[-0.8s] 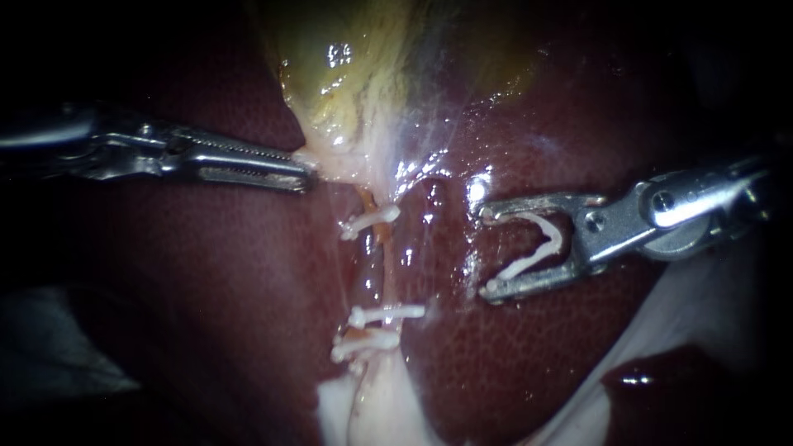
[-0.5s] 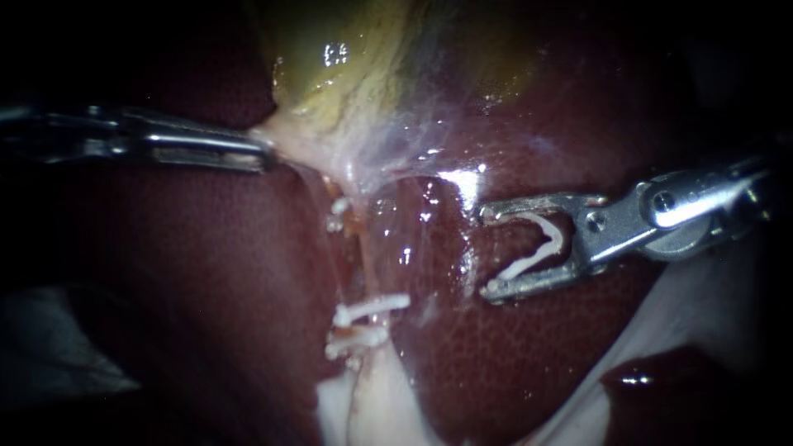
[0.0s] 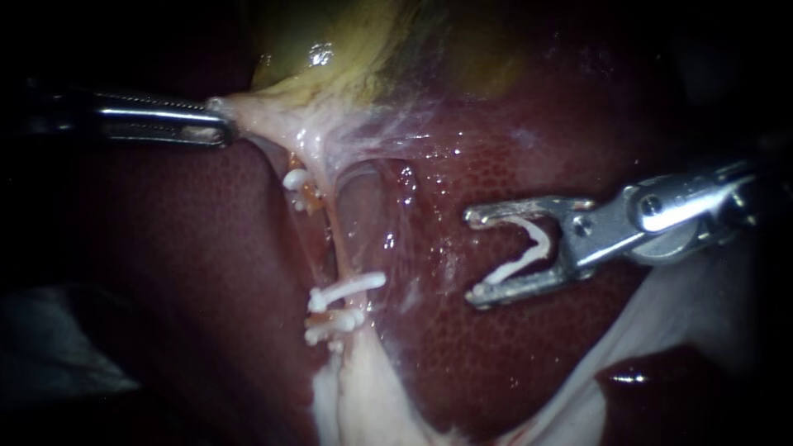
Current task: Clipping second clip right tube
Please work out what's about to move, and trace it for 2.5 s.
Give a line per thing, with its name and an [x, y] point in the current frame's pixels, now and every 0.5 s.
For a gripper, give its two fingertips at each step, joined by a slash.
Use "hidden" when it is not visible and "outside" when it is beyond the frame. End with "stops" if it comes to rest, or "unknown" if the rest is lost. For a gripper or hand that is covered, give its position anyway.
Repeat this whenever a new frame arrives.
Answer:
white surgical clip: [515, 250] [435, 269] [386, 274] [353, 286] [345, 298] [339, 295]
left gripper: [228, 113]/[230, 135] [235, 118]/[238, 142] [238, 121]/[241, 146] stops
right gripper: [467, 217]/[468, 299] [390, 244]/[384, 315] [344, 253]/[340, 312] [309, 268]/[310, 319] [297, 286]/[301, 322] [294, 291]/[296, 307]

